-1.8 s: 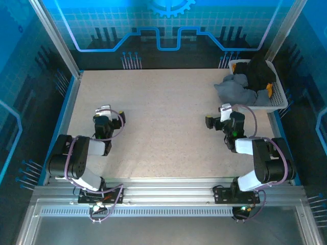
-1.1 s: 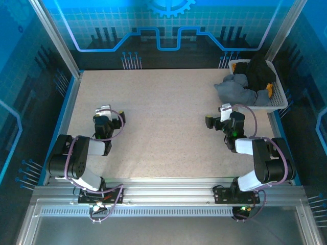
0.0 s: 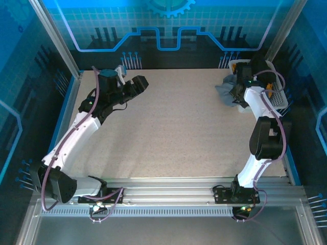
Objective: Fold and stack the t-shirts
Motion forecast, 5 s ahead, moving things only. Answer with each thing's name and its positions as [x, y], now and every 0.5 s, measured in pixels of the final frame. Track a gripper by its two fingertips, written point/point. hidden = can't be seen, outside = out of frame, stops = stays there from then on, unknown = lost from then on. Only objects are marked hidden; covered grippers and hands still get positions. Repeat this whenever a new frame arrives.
grey t-shirt: [239, 92] [238, 88] [210, 62] [184, 90] [159, 130] [152, 119] [145, 107] [129, 94] [145, 108] [162, 122] [166, 117]
robot's left gripper: [136, 89]/[147, 82] [140, 89]/[147, 83] [142, 90]/[150, 84] [124, 94]/[134, 86] [116, 127]/[123, 118] [102, 133]/[108, 122] [101, 132]/[106, 121] [103, 129]/[108, 117] [115, 137]/[120, 126] [133, 148]/[141, 139] [141, 133]/[141, 133]
robot's right gripper: [236, 95]/[244, 102] [240, 87]/[240, 87] [230, 47]/[230, 47] [184, 80]/[192, 85] [156, 120]/[167, 116] [132, 152]/[136, 147] [124, 92]/[124, 92] [145, 38]/[145, 38] [215, 94]/[215, 94] [219, 119]/[219, 120] [218, 118]/[218, 118]

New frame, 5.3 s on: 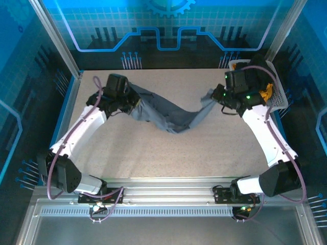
grey t-shirt: [166, 111] [149, 73] [147, 79] [146, 53] [150, 57] [157, 95] [158, 101] [158, 101] [158, 101] [158, 101] [156, 104]
robot's left gripper: [139, 100]/[139, 100] [110, 54]/[110, 54] [105, 52]/[105, 52] [95, 18]/[95, 18] [110, 91]/[111, 85] [115, 134]/[119, 125] [117, 142]/[122, 133] [109, 116]/[113, 109] [112, 116]/[115, 111] [116, 118]/[119, 113] [120, 118]/[120, 117]
robot's right gripper: [217, 95]/[217, 95] [228, 52]/[228, 52] [222, 57]/[222, 57] [210, 37]/[210, 37] [221, 81]/[226, 88] [219, 114]/[224, 120] [212, 107]/[217, 112] stops

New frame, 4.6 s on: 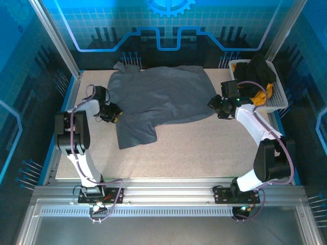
grey t-shirt: [158, 101] [155, 105] [153, 110] [151, 112] [152, 112] [152, 112] [152, 112] [152, 112] [152, 102] [156, 91] [159, 90]
robot's left gripper: [118, 118]/[121, 114] [120, 117]/[120, 117] [110, 130]/[110, 130] [108, 135]/[108, 135] [108, 133]/[108, 133] [108, 130]/[108, 130] [108, 129]/[109, 129] [109, 129]/[109, 129] [111, 101]/[111, 101] [82, 63]/[82, 62] [78, 41]/[78, 40]
robot's right gripper: [211, 105]/[216, 110] [212, 106]/[217, 110] [217, 106]/[224, 112] [210, 116]/[216, 122] [211, 126]/[216, 131] [221, 135]/[224, 139] [210, 132]/[217, 139] [213, 135]/[213, 135] [215, 91]/[215, 91] [241, 58]/[241, 58] [243, 46]/[243, 46]

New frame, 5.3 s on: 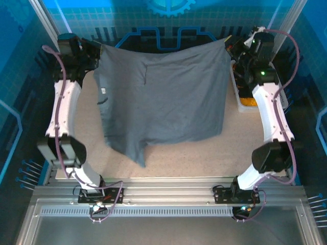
grey t-shirt: [159, 99] [158, 32] [160, 84] [166, 100] [166, 100] [162, 106] [166, 114] [166, 116] stops
robot's left gripper: [99, 46]/[99, 46] [82, 2]/[82, 2] [112, 106]/[112, 97] [119, 126]/[122, 119] [133, 122]/[134, 119] [121, 134]/[121, 130] [118, 139]/[120, 134] [130, 152]/[136, 146] [133, 159]/[140, 153] [134, 160]/[140, 156] [136, 159]/[136, 159]
robot's right gripper: [228, 40]/[228, 40] [255, 15]/[255, 16] [241, 92]/[244, 97] [221, 113]/[228, 119] [210, 107]/[216, 110] [203, 119]/[210, 122] [209, 138]/[217, 141] [211, 122]/[219, 125] [211, 126]/[220, 130] stops

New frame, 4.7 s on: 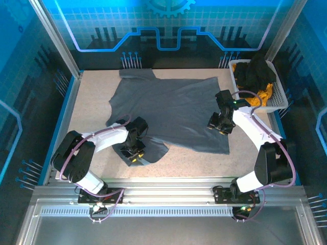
grey t-shirt: [166, 116] [166, 117] [165, 118] [165, 118] [166, 116] [168, 114] [168, 109] [168, 107] [168, 105] stops
robot's left gripper: [135, 160]/[139, 157] [135, 159]/[135, 159] [128, 160]/[128, 160] [122, 171]/[123, 171] [132, 175]/[133, 175] [138, 143]/[138, 143] [133, 101]/[133, 101] [129, 85]/[129, 85] [123, 85]/[124, 84] [123, 88]/[123, 88] [108, 113]/[115, 106]
robot's right gripper: [211, 128]/[220, 131] [212, 129]/[221, 133] [224, 147]/[231, 154] [225, 151]/[230, 157] [228, 153]/[228, 154] [231, 139]/[231, 139] [229, 128]/[229, 128] [228, 121]/[228, 121] [227, 114]/[227, 114] [224, 110]/[225, 111] [223, 109]/[231, 116]

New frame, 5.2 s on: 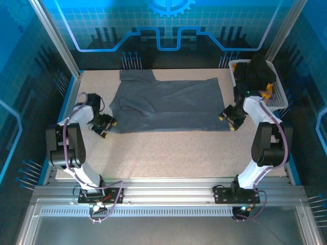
grey t-shirt: [168, 104] [168, 104] [167, 105] [166, 109] [165, 117] [164, 122] stops
robot's left gripper: [108, 134]/[114, 126] [112, 132]/[115, 127] [112, 132]/[113, 132] [106, 140]/[107, 140] [103, 155]/[104, 152] [123, 112]/[128, 108] [138, 115]/[144, 113] [137, 117]/[141, 116] [144, 118]/[144, 118] [147, 117]/[147, 117] [146, 110]/[146, 110]
robot's right gripper: [222, 120]/[230, 127] [222, 127]/[229, 134] [225, 130]/[226, 131] [226, 138]/[226, 138] [226, 148]/[228, 150] [193, 115]/[202, 117] [187, 111]/[195, 113] [189, 112]/[196, 114] [189, 113]/[196, 115] [191, 114]/[197, 117] [191, 115]/[198, 118]

